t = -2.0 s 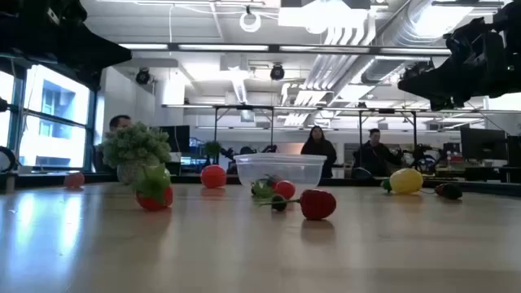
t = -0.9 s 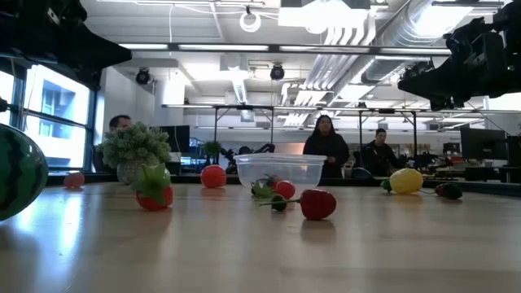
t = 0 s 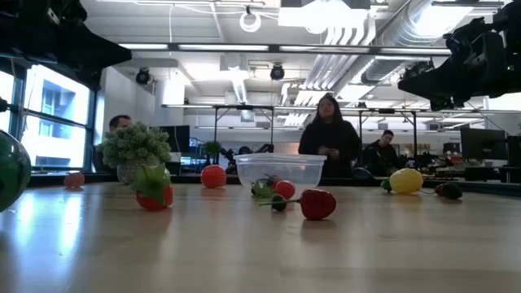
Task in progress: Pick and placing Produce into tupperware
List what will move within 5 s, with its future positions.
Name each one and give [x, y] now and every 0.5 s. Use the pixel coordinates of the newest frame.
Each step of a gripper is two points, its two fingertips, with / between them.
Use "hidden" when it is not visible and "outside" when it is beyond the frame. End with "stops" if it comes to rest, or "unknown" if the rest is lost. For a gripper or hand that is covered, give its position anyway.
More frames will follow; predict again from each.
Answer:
clear plastic container: [280, 172] [280, 172] [280, 172] [280, 172] [280, 172] [282, 172] [290, 172] [303, 172] [309, 171] [305, 170] [299, 170]
red strawberry: [273, 184] [273, 184] [273, 184] [273, 184] [273, 184] [273, 184] [274, 184] [280, 184] [289, 185] [293, 186] [294, 186]
robot's left gripper: [131, 45]/[131, 44] [131, 45]/[131, 44] [132, 33]/[132, 31] [132, 33]/[132, 32] [133, 35]/[132, 34] [133, 40]/[132, 39] [132, 44]/[132, 43] stops
robot's right gripper: [398, 88]/[398, 88] [398, 88]/[398, 88] [399, 43]/[399, 44] [383, 15]/[383, 16] [319, 80]/[319, 80] [290, 148]/[290, 148] [283, 166]/[283, 166] [282, 168]/[282, 168] [278, 167]/[279, 167] [263, 160]/[263, 160] [254, 161]/[254, 161]

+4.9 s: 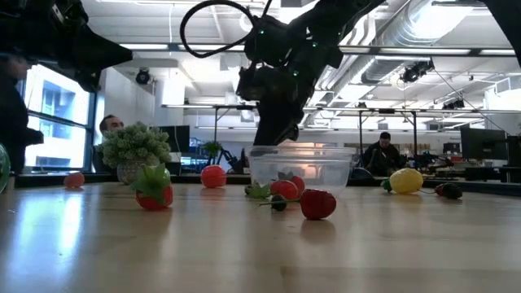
clear plastic container: [300, 170] [297, 170] [294, 169] [292, 169] stops
robot's left gripper: [132, 46]/[132, 45] [132, 47]/[132, 46] [132, 51]/[131, 50] [132, 51]/[131, 50] [131, 52]/[131, 51] [131, 52]/[131, 51] [131, 54]/[131, 53] [131, 54]/[131, 53] [131, 55]/[131, 53] [130, 59]/[130, 58] [130, 60]/[130, 59]
robot's right gripper: [254, 157]/[254, 157] [251, 170]/[251, 170] [248, 169]/[248, 169] [240, 164]/[241, 164] [272, 149]/[272, 149] [323, 50]/[323, 50] [393, 77]/[394, 78] [403, 110]/[409, 111] [393, 134]/[405, 135] [397, 167]/[407, 166] [397, 182]/[408, 179]

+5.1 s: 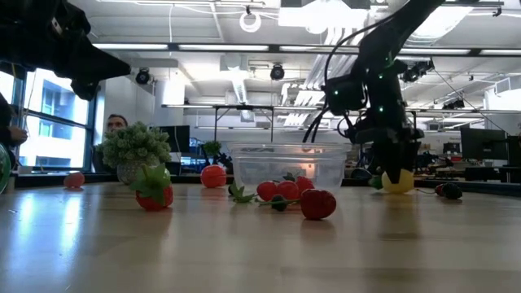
yellow lemon: [397, 181] [391, 181] [382, 166] [373, 152] [343, 93] [305, 39] [282, 88] [279, 156] [282, 169] [279, 172] [277, 174]
robot's right gripper: [395, 184]/[405, 181] [389, 186]/[399, 184] [389, 186]/[397, 184] [379, 173]/[387, 172] [332, 69]/[337, 80] outside [273, 103]/[276, 111] [281, 168]/[284, 171] [284, 174]/[287, 176] [284, 175]/[287, 176] [283, 170]/[287, 172]

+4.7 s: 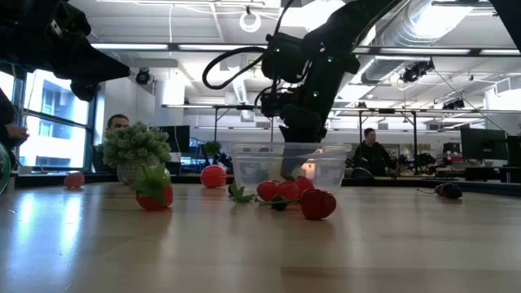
robot's right gripper: [284, 175]/[288, 176] [285, 146]/[289, 151] [329, 64]/[335, 73] [418, 70]/[428, 88] [505, 73]/outside outside outside outside outside outside outside

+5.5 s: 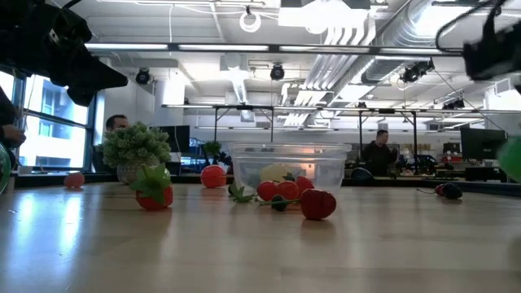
green lime: [518, 160] [376, 35] [307, 69] [272, 133] [278, 156] [277, 166] [275, 171] stops
robot's right gripper: outside [361, 31]/[366, 44] [273, 38]/[278, 51] [273, 148]/[276, 153] [277, 161]/[279, 166] [275, 170]/[276, 175] [274, 172]/[276, 175] [279, 161]/[280, 166] [307, 89]/[311, 98] [382, 48]/[392, 53] [443, 86]/[446, 104]

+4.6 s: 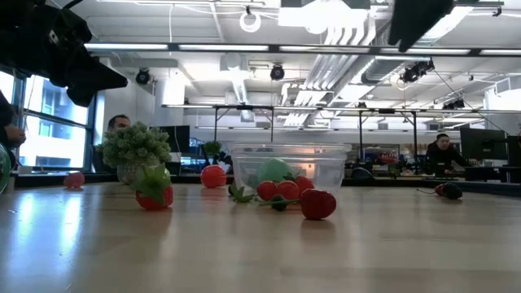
dark red cherry with stem: [441, 190] [441, 190] [441, 190] [441, 190] [441, 190] [441, 190] [441, 190] [441, 190] [441, 190] [438, 190] [426, 185]
robot's right gripper: [393, 46]/[402, 53] [453, 97]/[453, 117] [458, 143]/[469, 150] [443, 157]/[459, 162] [428, 161]/[449, 165] [420, 163]/[437, 166] [443, 175]/[455, 175] [442, 196]/[454, 194] [439, 197]/[448, 195] [438, 197]/[443, 196] [425, 192]/[430, 191]

